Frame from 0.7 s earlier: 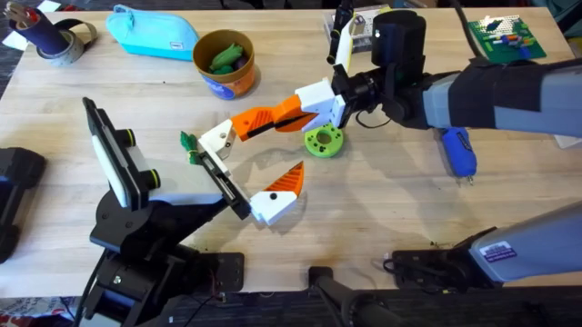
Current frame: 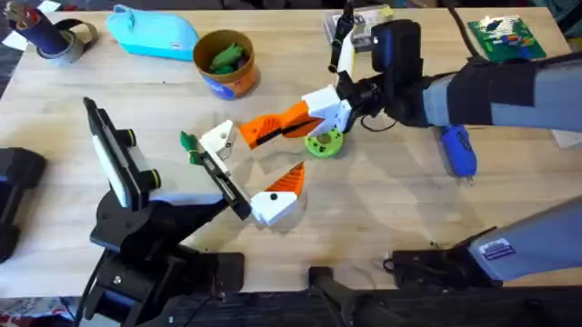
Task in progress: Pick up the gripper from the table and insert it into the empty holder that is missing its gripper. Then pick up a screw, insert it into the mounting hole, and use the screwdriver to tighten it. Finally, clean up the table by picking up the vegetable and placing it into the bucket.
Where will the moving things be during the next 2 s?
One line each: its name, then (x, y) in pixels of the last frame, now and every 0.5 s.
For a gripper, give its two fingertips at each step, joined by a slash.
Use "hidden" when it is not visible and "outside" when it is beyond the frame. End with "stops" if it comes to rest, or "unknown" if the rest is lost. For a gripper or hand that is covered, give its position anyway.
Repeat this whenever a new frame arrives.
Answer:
orange ribbed gripper finger piece: (262, 129) (257, 136) (253, 140) (247, 134) (233, 133)
left gripper: (231, 122)/(304, 161) (231, 122)/(304, 161) (230, 121)/(303, 160) (228, 120)/(300, 157) (222, 118)/(296, 150)
right gripper: (278, 122)/(283, 136) (274, 127)/(279, 142) (269, 130)/(274, 145) (262, 125)/(268, 140) (241, 124)/(249, 138)

